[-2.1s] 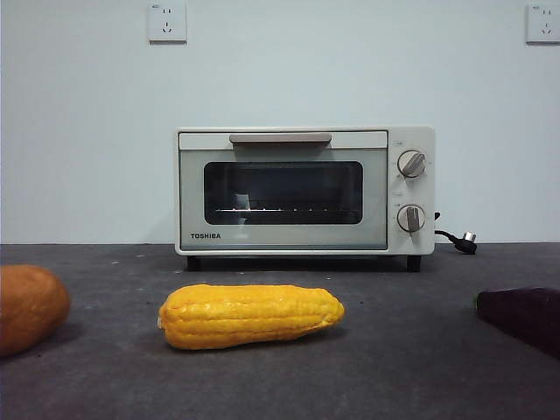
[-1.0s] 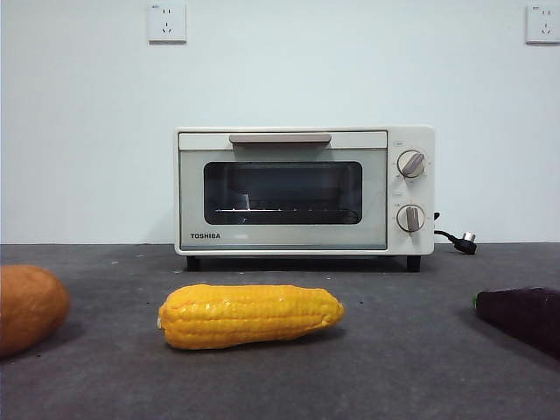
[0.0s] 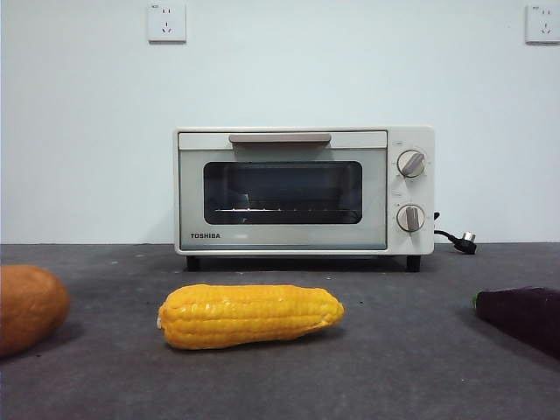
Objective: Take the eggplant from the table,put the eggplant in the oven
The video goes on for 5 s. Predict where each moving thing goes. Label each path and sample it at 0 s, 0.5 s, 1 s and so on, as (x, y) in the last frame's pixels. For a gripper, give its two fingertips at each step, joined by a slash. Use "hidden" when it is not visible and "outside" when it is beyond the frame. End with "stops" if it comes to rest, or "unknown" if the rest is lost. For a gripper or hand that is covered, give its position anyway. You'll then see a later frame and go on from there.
oven door: (283, 190) (283, 190) (283, 190) (283, 190) (283, 190) (283, 190) (283, 190) (283, 190) (283, 190) (282, 191) (281, 203)
left gripper: outside outside outside (194, 28)/(197, 24) (231, 78)/(234, 74) (253, 104)/(256, 101) (263, 119)/(266, 116) (268, 132)/(270, 128) (278, 134)/(281, 130) (309, 139)/(312, 135) (341, 155)/(344, 151)

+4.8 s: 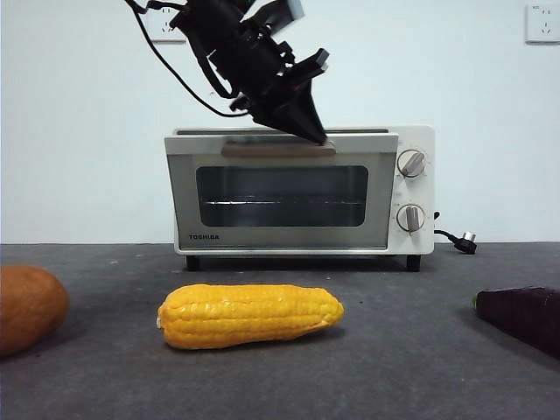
oven door: (282, 192) (281, 215) (282, 252) stops
left gripper: (323, 144)/(326, 140) (363, 168)/(366, 164) (377, 165)/(380, 161) (353, 141)/(357, 136) (274, 24)/(277, 19) outside outside outside outside outside outside

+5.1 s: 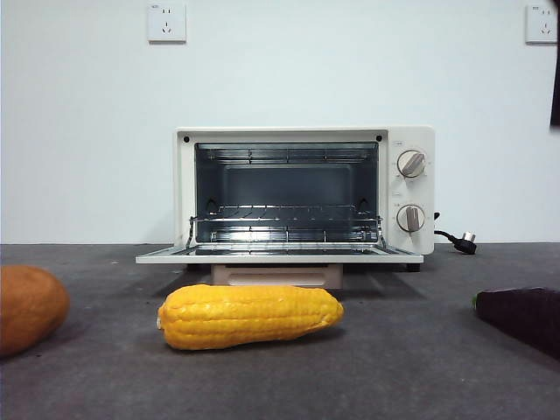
purple eggplant: (551, 325) (551, 325) (551, 325) (551, 326) (544, 228) (467, 142) (360, 175) (306, 187) (321, 184) (336, 180) (325, 196)
right gripper: (555, 128)/(558, 128) (551, 276)/(558, 276) (558, 322)/(558, 318) (558, 340)/(558, 333) (558, 238)/(558, 234) (470, 137)/(531, 148) (350, 166)/(394, 188) (292, 180)/(325, 199) (303, 184)/(328, 200) (317, 180)/(341, 197) (313, 176)/(348, 202)

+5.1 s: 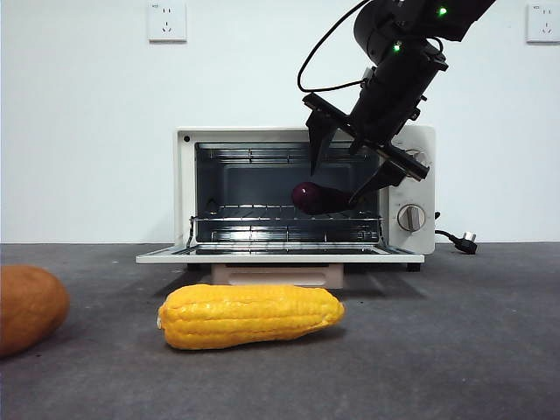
left gripper: outside outside outside outside outside outside outside outside (77, 12)/(81, 8) (98, 101)/(101, 96) (88, 187)/(91, 183)
right gripper: (312, 175)/(349, 203) (292, 170)/(329, 200) (315, 88)/(358, 118) (347, 11)/(398, 43) outside outside outside outside outside outside outside

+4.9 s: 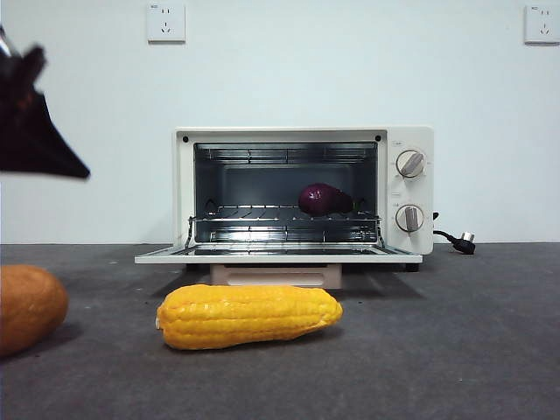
oven door: (282, 254) (282, 254) (282, 254) (282, 254) (282, 252) (282, 242) (281, 220) (281, 203) (281, 192) stops
purple eggplant: (326, 199) (326, 199) (326, 199) (326, 199) (326, 199) (326, 195) (326, 188) (324, 186) (322, 190) stops
left gripper: (86, 177)/(89, 172) (99, 243)/(103, 238) (117, 265)/(121, 260) (138, 271)/(141, 266) (141, 267)/(144, 262) (148, 251)/(151, 246) (161, 222)/(164, 217) (171, 195)/(173, 191) (178, 167)/(180, 163) (182, 158)/(183, 153) (181, 151)/(183, 146)

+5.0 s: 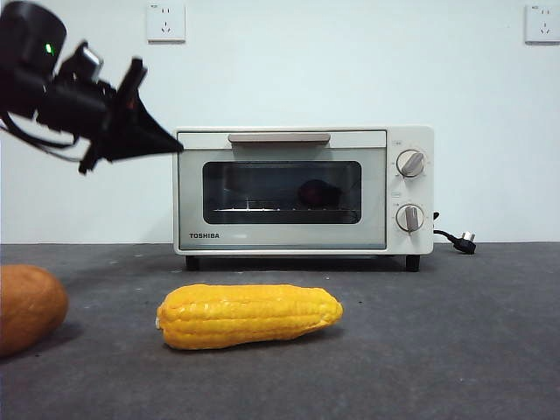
left gripper: (181, 150)/(183, 146) (155, 108)/(157, 104) (137, 37)/(140, 31) outside outside outside outside outside outside outside outside

